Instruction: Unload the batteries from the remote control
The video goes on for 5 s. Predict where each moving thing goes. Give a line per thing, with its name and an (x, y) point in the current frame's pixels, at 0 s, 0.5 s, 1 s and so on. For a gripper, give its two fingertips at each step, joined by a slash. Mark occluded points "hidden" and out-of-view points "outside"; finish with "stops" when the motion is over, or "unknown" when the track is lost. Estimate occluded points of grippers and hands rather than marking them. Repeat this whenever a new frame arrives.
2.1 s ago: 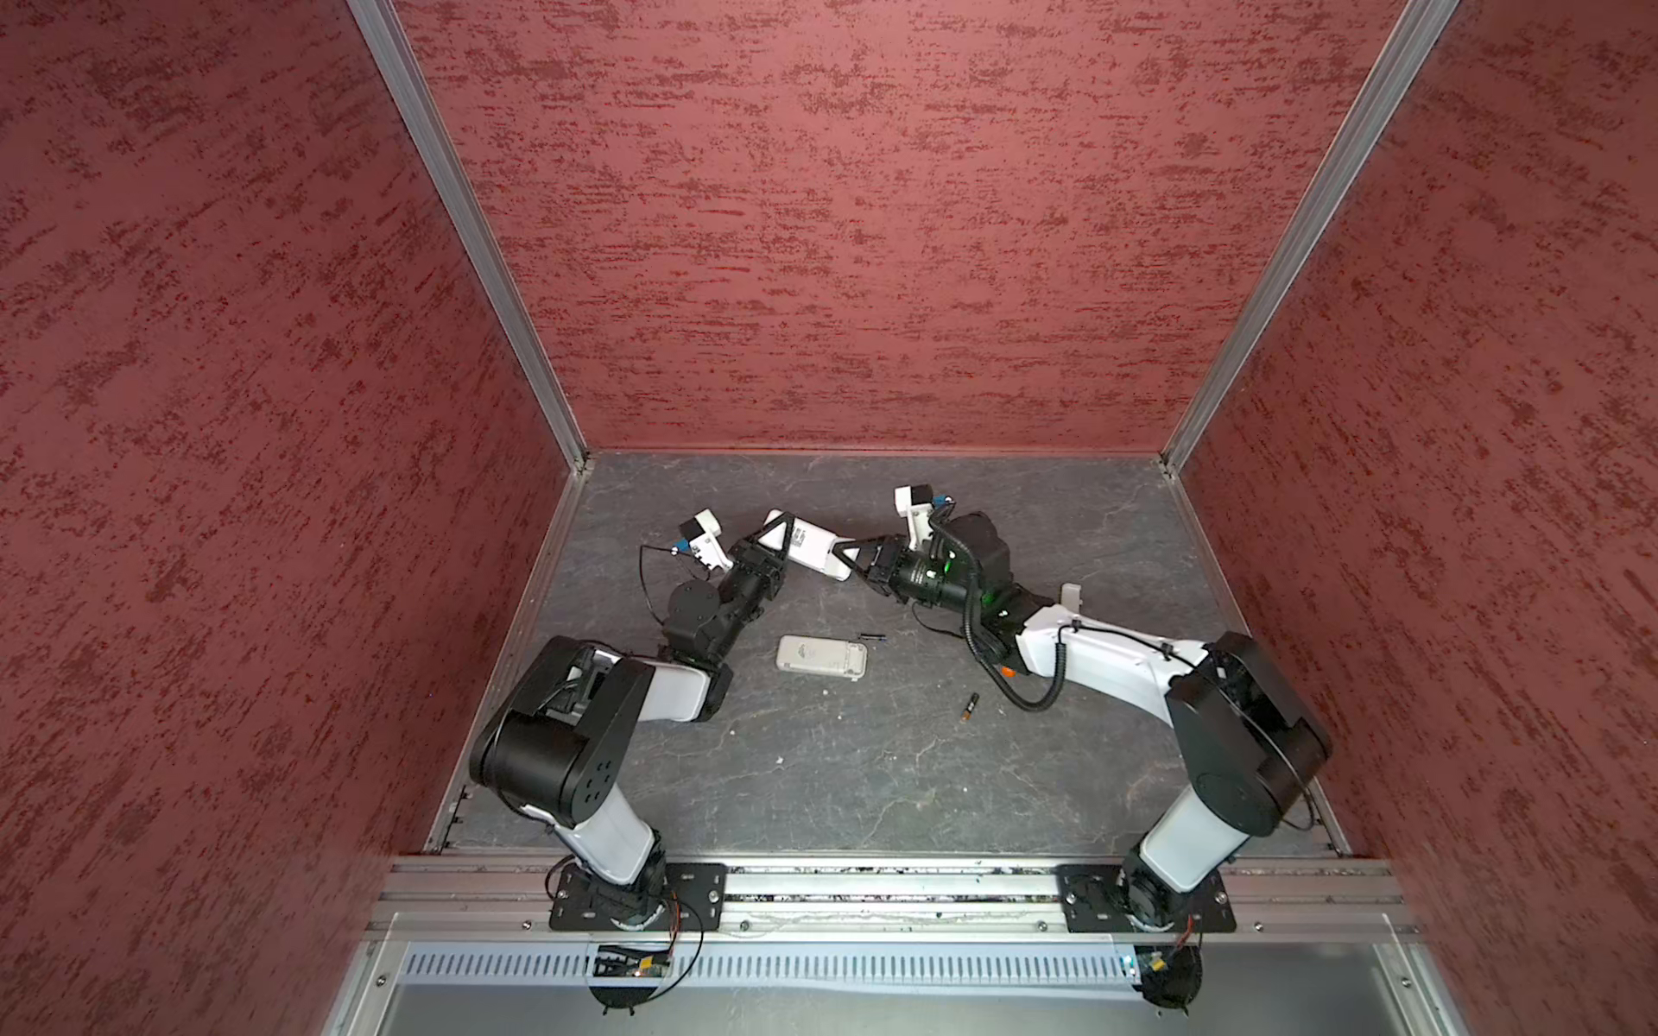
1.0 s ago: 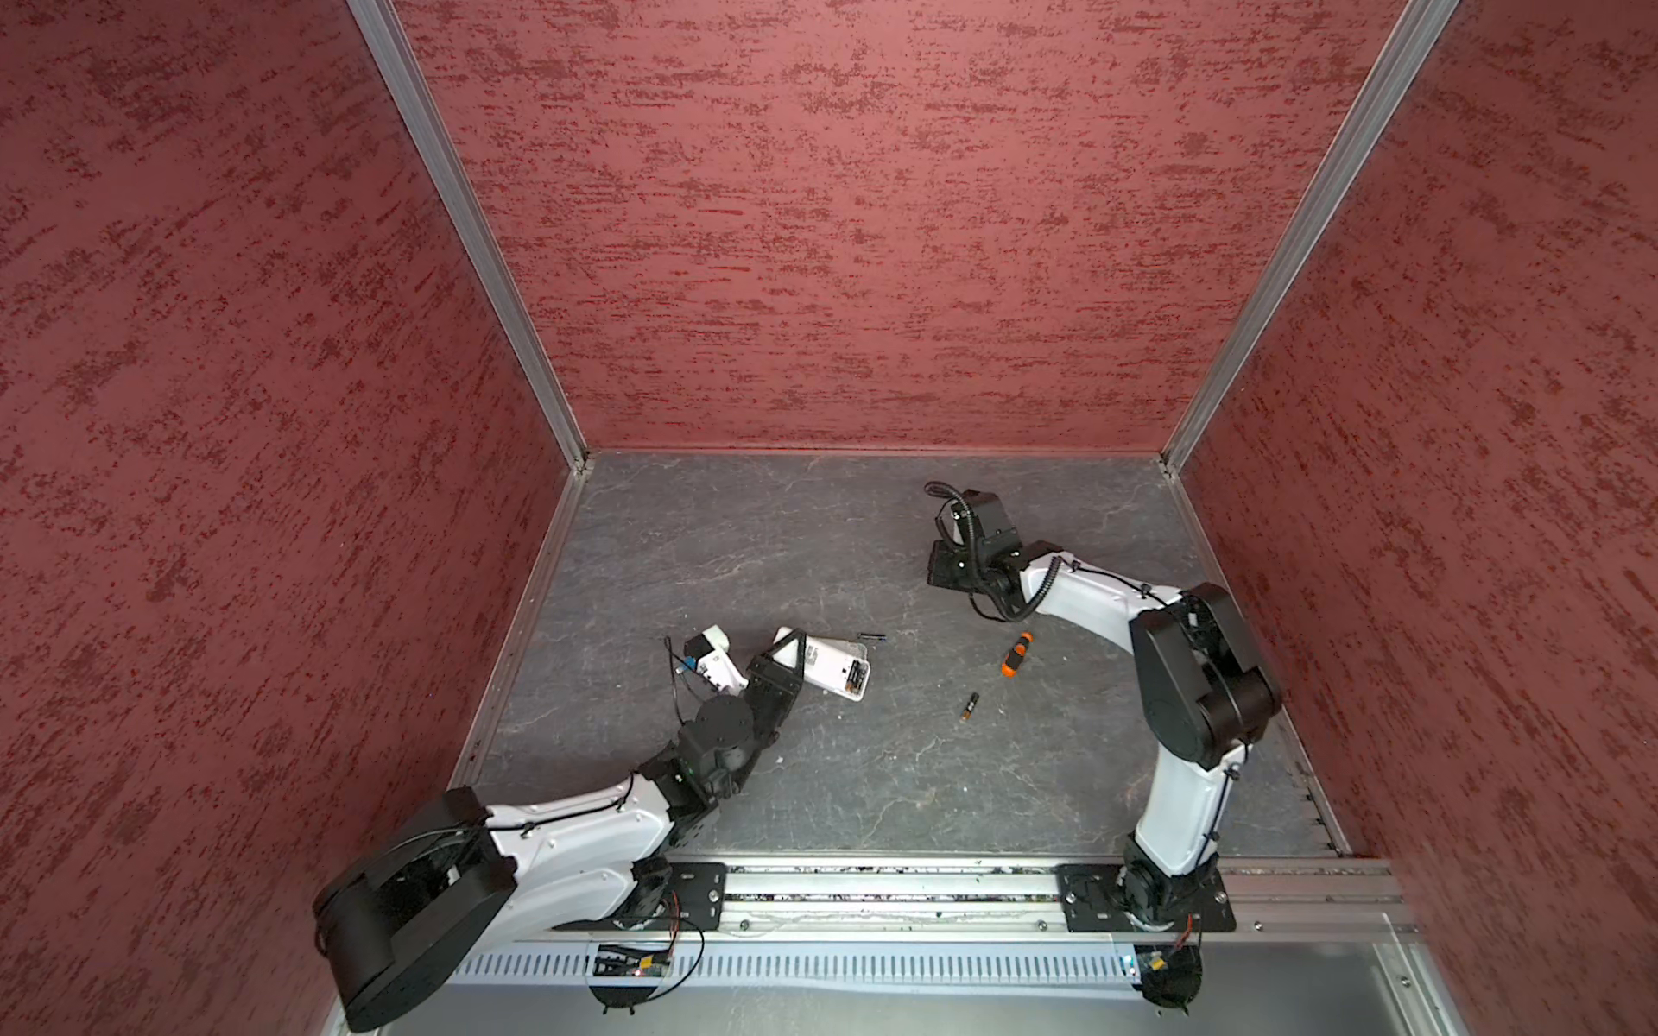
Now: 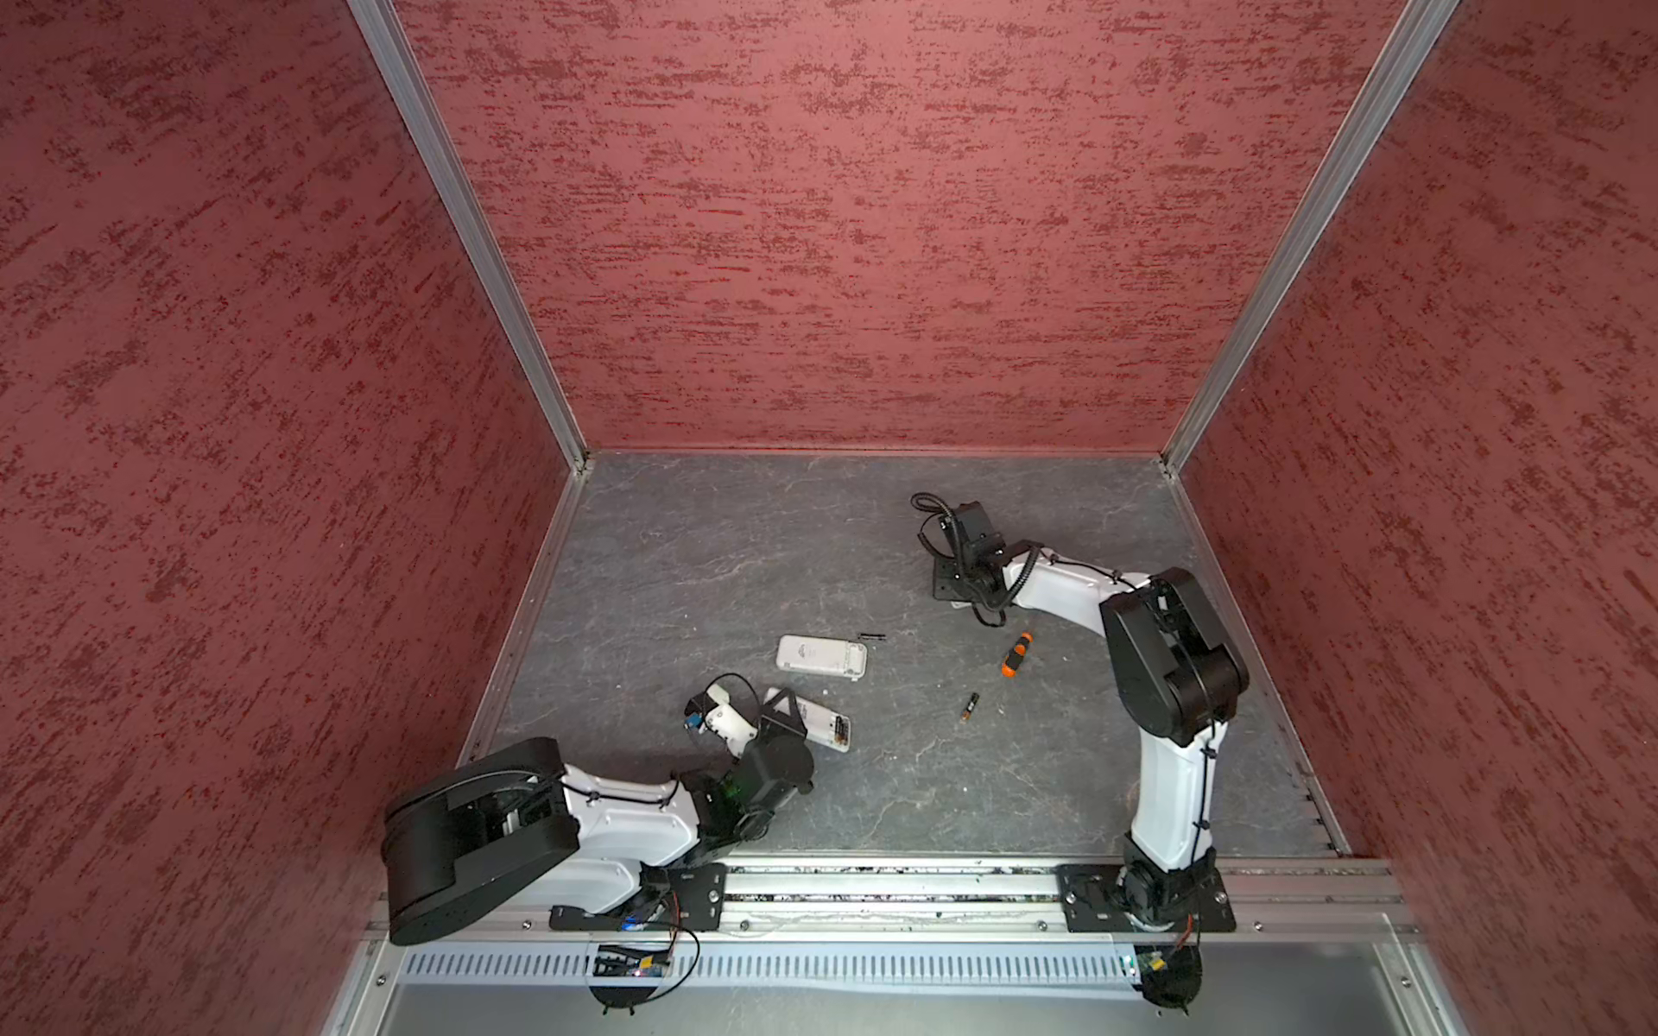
robot's left gripper: (785, 699)/(789, 693) (767, 720)/(783, 697) (746, 733)/(766, 705) (743, 723)/(759, 701) (740, 671)/(752, 657) (749, 668)/(760, 655) (735, 664)/(745, 650) (730, 675)/(740, 660) (730, 625)/(743, 609) (770, 619)/(788, 606) (791, 606)/(808, 594)
robot's right gripper: (942, 581)/(967, 582) (938, 558)/(966, 560) (902, 641)/(926, 637) (870, 709)/(871, 708) (868, 738)/(869, 738) (847, 780)/(848, 780) (842, 762)/(844, 762) (842, 723)/(843, 723) (910, 638)/(946, 645) (995, 654)/(1036, 667) (993, 663)/(1027, 676)

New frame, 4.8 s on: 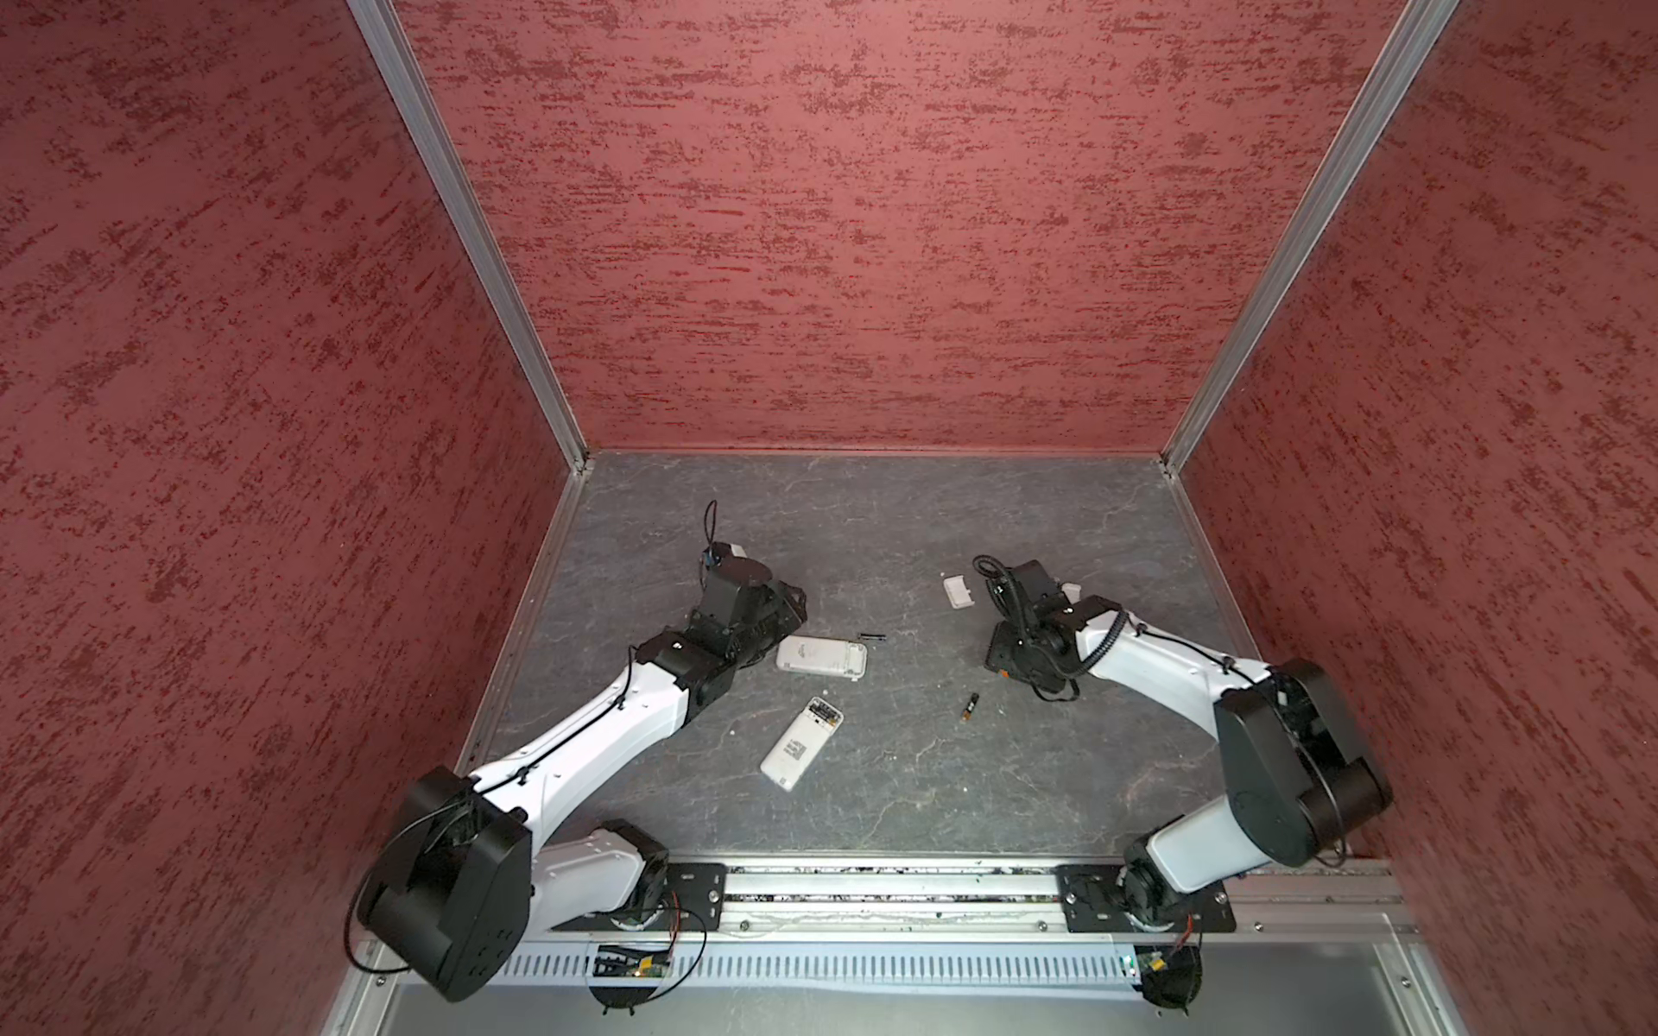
orange and black screwdriver: hidden (1016, 645) (971, 635) (932, 626) (930, 624) (930, 624) (925, 622) (922, 611) (920, 601) (902, 548) (901, 526)
robot's left gripper: (784, 606)/(802, 593) (799, 599)/(816, 587) (815, 584)/(831, 571) (849, 572)/(864, 560) (887, 589)/(902, 580) (912, 608)/(927, 602) (925, 605)/(932, 602) (930, 603)/(934, 601) (923, 587)/(927, 585) (897, 520)/(900, 516) (906, 514)/(908, 510)
robot's right gripper: (994, 659)/(1031, 673) (1000, 657)/(1021, 664) (976, 632)/(989, 635) (927, 647)/(938, 646) (921, 646)/(932, 645) (919, 646)/(930, 645) (917, 645)/(928, 643) (918, 646)/(928, 644) (910, 636)/(932, 635) (924, 575)/(942, 583) (917, 540)/(930, 550)

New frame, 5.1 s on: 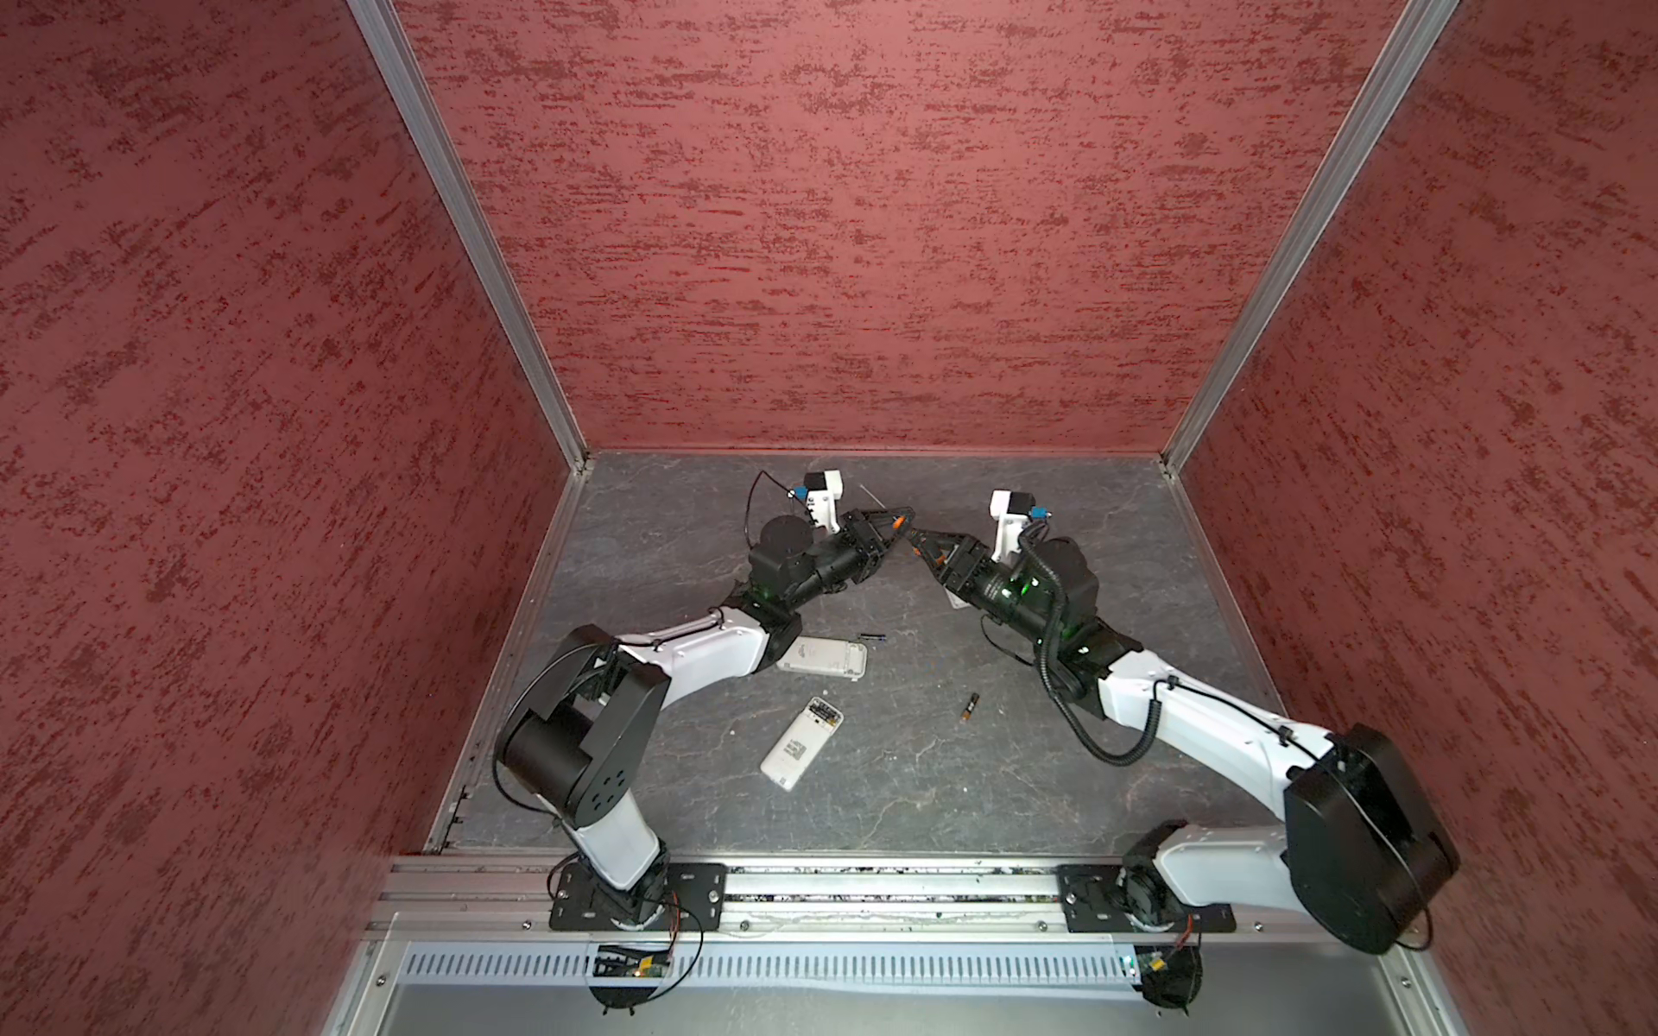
white remote control: (803, 743) (803, 743) (803, 743) (803, 743) (803, 743) (803, 743) (803, 743) (804, 743) (810, 746) (847, 748) (882, 751)
orange and black screwdriver: (904, 526) (906, 526) (907, 526) (913, 541) (920, 572) (922, 621) (926, 652) (928, 657) (930, 651) (943, 657) (961, 683)
robot's left gripper: (910, 515)/(912, 512) (914, 516)/(916, 512) (914, 514)/(916, 510) (882, 518)/(889, 504) (768, 546)/(779, 529) (791, 651)/(809, 635) (782, 725)/(831, 716) (766, 749)/(817, 753) (783, 757)/(822, 764) (819, 755)/(851, 769) (860, 754)/(890, 772)
robot's right gripper: (917, 532)/(928, 542) (914, 527)/(923, 536) (914, 529)/(920, 535) (918, 540)/(925, 546) (923, 571)/(932, 573) (921, 617)/(930, 619) (930, 659)/(940, 662) (929, 660)/(939, 663) (930, 655)/(940, 658) (945, 657)/(956, 662) (963, 678)/(976, 684)

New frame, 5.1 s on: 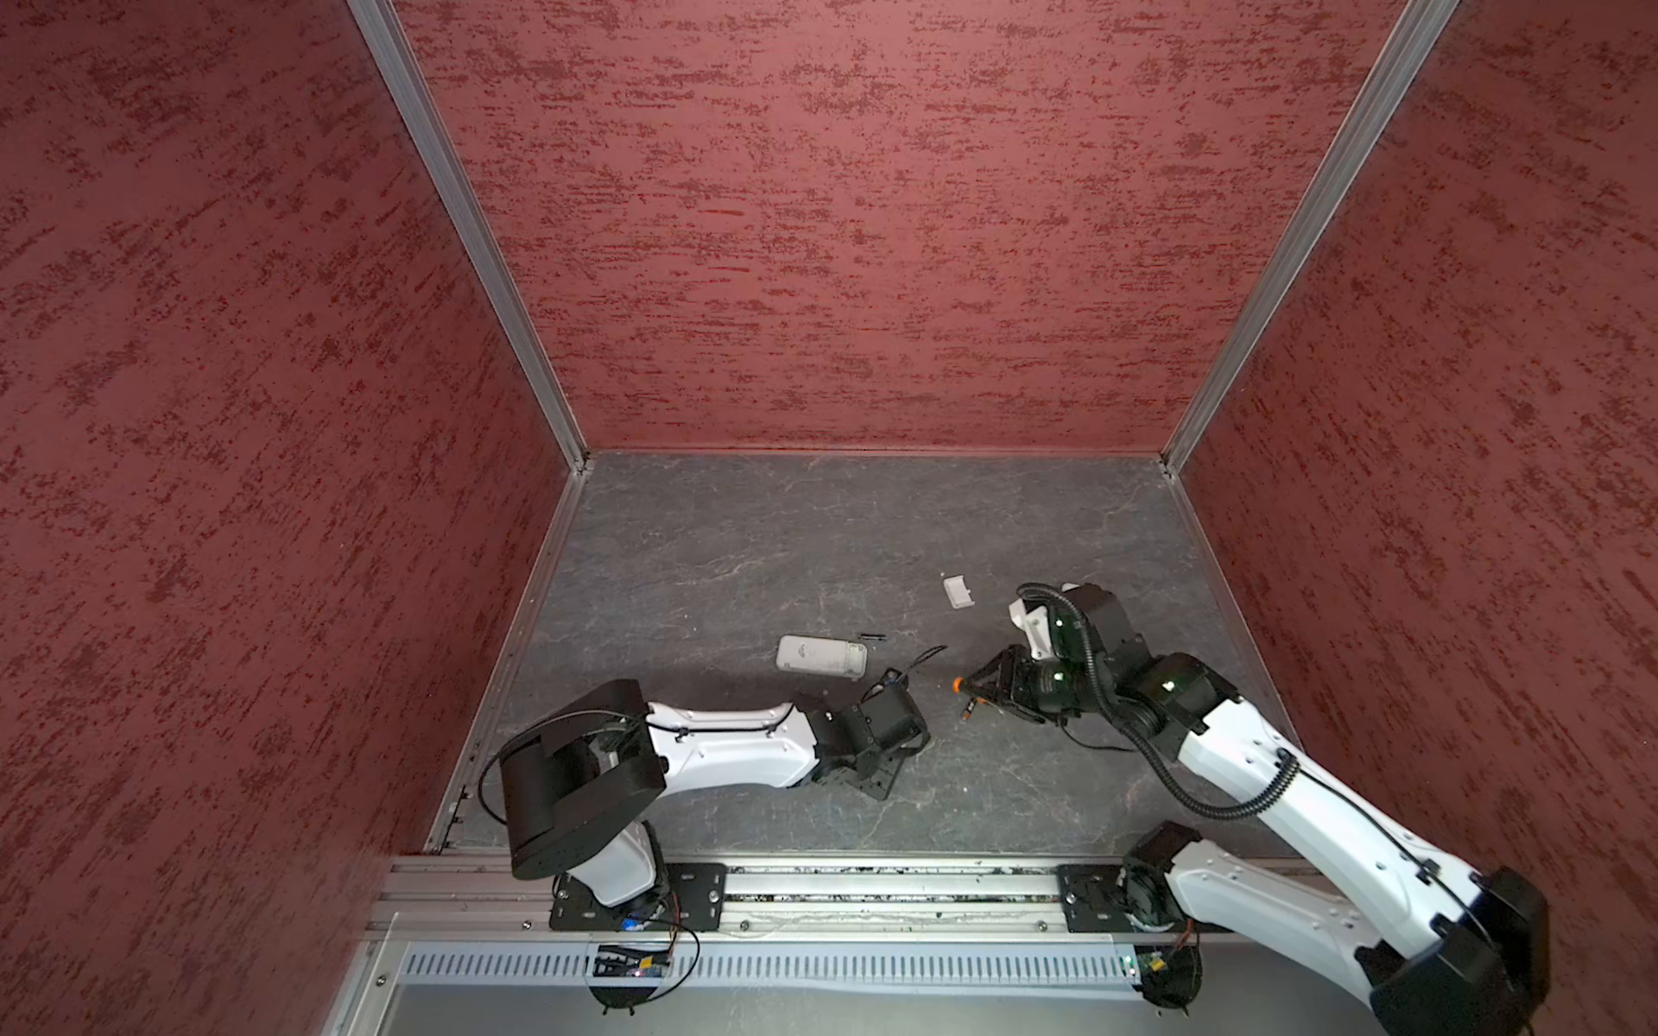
orange and black screwdriver: (964, 686) (974, 712) (969, 722) (963, 725) (960, 726) (959, 727) (957, 730) (952, 730) (948, 728) (943, 702) (945, 689)
robot's right gripper: (967, 685)/(980, 691) (980, 711)/(994, 719) (975, 730)/(989, 740) (963, 721)/(977, 731) (961, 726)/(974, 735) (961, 727)/(974, 736) (957, 730)/(971, 739) (952, 731)/(964, 740) (945, 728)/(957, 738) (939, 714)/(950, 723) (940, 695)/(951, 703)

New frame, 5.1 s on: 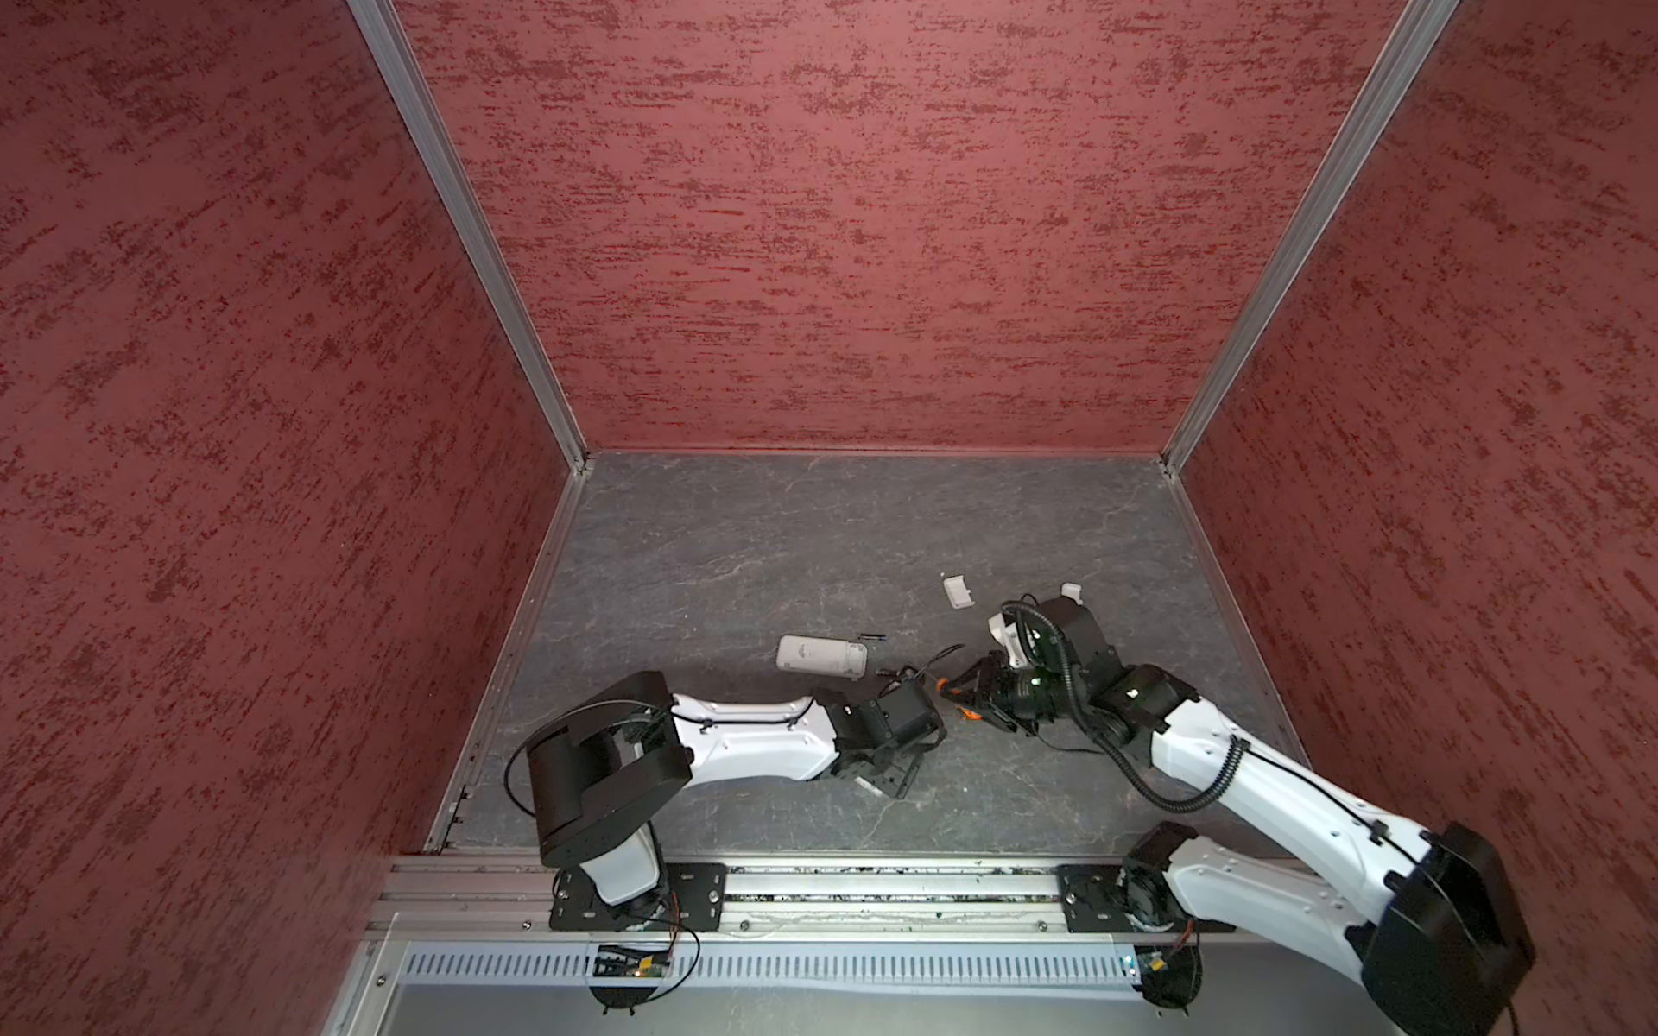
white remote control: (899, 751) hidden hidden hidden (883, 700) stops
robot's left gripper: (867, 744)/(906, 770) (841, 761)/(888, 783) (832, 754)/(882, 762) (831, 717)/(880, 720) (803, 719)/(852, 724) (811, 704)/(857, 702) (823, 697)/(867, 692) stops

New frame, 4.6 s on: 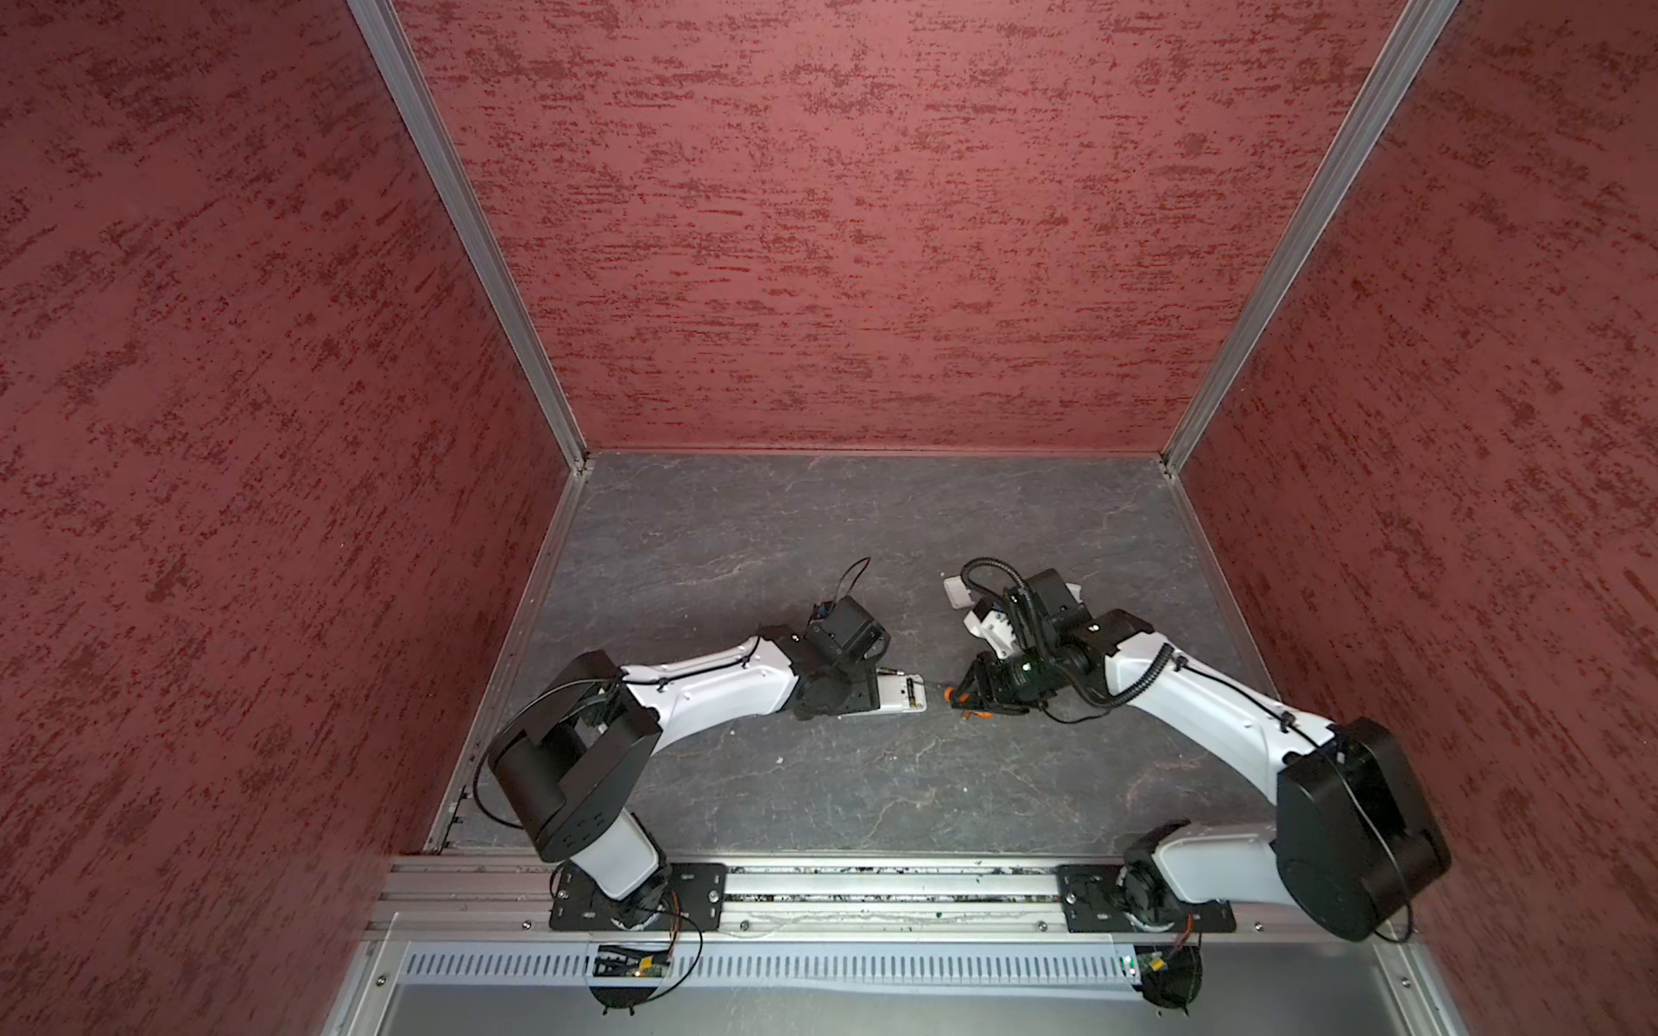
orange and black screwdriver: (953, 697) (953, 707) (950, 709) (948, 710) (947, 710) (943, 712) (943, 708) (946, 690) (949, 675) (943, 718) (942, 730)
robot's right gripper: (953, 704)/(965, 705) (954, 714)/(966, 714) (944, 718)/(955, 719) (951, 717)/(962, 717) (949, 717)/(960, 716) (943, 726)/(953, 727) (941, 714)/(951, 715) (941, 717)/(952, 717) (943, 688)/(955, 688) (941, 734)/(953, 733) (940, 744)/(952, 744)

